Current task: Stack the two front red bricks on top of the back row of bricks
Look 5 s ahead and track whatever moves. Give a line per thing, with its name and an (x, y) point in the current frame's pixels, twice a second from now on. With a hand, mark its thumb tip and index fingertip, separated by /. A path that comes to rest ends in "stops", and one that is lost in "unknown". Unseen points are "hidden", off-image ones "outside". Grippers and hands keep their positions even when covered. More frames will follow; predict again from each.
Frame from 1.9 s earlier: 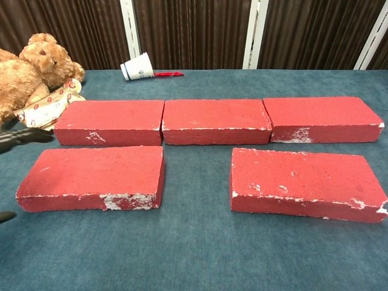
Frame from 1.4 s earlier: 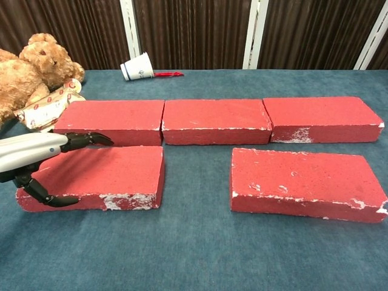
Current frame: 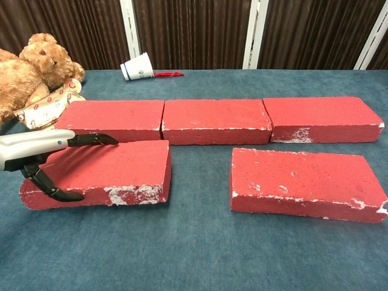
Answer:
red brick with large white patch: (98, 174) (126, 131) (154, 105) (169, 105) (171, 102) (166, 103) (163, 105) (160, 105) stops
left robot hand: (83, 197)/(118, 143) (110, 154)/(142, 101) (141, 122)/(167, 81) (158, 120)/(181, 83) (161, 115)/(183, 79) (157, 117)/(178, 80) (155, 117)/(176, 81) (151, 119)/(173, 82) (150, 120)/(174, 82) (120, 123)/(145, 78) (73, 130)/(97, 78)

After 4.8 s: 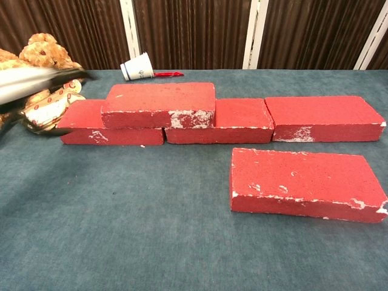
red brick with chipped edges: (306, 184) (306, 184) (306, 184) (306, 184) (304, 173) (299, 117) (289, 82) (280, 84) (274, 99) (272, 102) (271, 103)
right robot hand: outside (367, 211)/(315, 125) (324, 215)/(281, 140) (323, 219)/(281, 150) (320, 206)/(279, 139) (316, 149)/(277, 84) (305, 108)/(269, 53) (295, 105)/(261, 58) (288, 119)/(254, 74) (286, 122)/(251, 78) (286, 121)/(250, 77)

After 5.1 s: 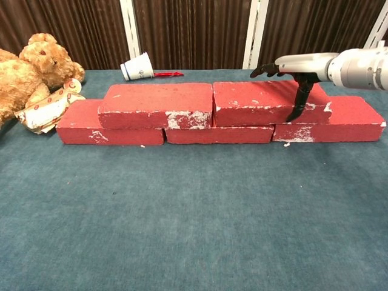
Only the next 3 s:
right robot hand: (286, 121)/(250, 76) (353, 81)/(326, 28) (356, 95)/(342, 77) (334, 99)/(325, 88) (329, 102)/(319, 88) (329, 102)/(317, 89) outside

